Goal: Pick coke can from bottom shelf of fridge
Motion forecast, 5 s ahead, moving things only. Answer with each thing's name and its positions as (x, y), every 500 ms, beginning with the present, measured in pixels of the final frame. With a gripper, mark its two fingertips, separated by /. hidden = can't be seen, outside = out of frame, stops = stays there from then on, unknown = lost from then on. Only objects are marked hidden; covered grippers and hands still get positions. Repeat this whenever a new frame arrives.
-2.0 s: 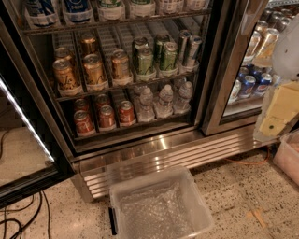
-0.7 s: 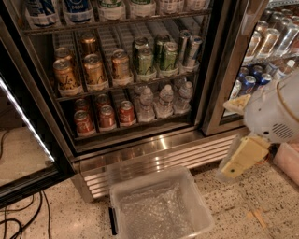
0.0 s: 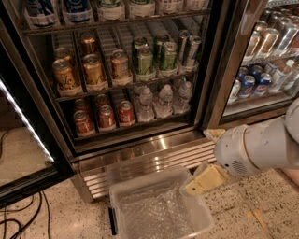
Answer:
robot gripper with yellow fingers: (183, 191)/(204, 132) (170, 182)/(195, 126) (164, 168)/(192, 113) (164, 169)/(190, 113) (160, 176)/(190, 121) (148, 182)/(183, 130) (125, 186)/(161, 134) (105, 188)/(137, 135) (93, 191)/(125, 141) (88, 191)/(120, 143) (85, 184)/(113, 144)

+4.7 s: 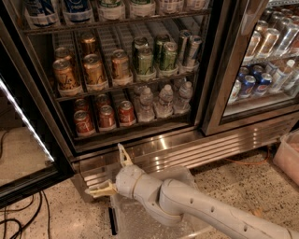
robot gripper with yellow fingers: (86, 191)/(119, 144) (84, 181)/(111, 145) (82, 170)/(103, 145) (80, 161)/(96, 144) (79, 155)/(98, 138) (81, 149)/(99, 134) (83, 142)/(96, 133) (82, 138)/(95, 129) (77, 137)/(96, 123) (80, 131)/(90, 123) (78, 131)/(91, 123)

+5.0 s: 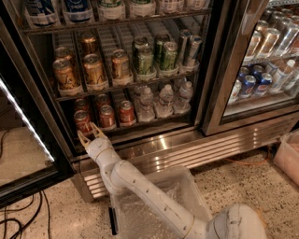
red coke can: (84, 123) (84, 123) (84, 123) (84, 123) (84, 122) (84, 122) (83, 127) (82, 132) (91, 138) (104, 146) (117, 150)
red coke can: (82, 110) (82, 110) (82, 110) (82, 110) (82, 110) (82, 109) (83, 115) (83, 121) stops
robot gripper with yellow fingers: (78, 131)/(91, 123) (77, 129)/(92, 120) (76, 128)/(93, 118) (75, 127)/(92, 116) (73, 124)/(92, 113) (73, 124)/(92, 113) (72, 130)/(90, 116) (70, 136)/(88, 120) (79, 143)/(96, 126) (91, 153)/(109, 134) (104, 158)/(123, 138)

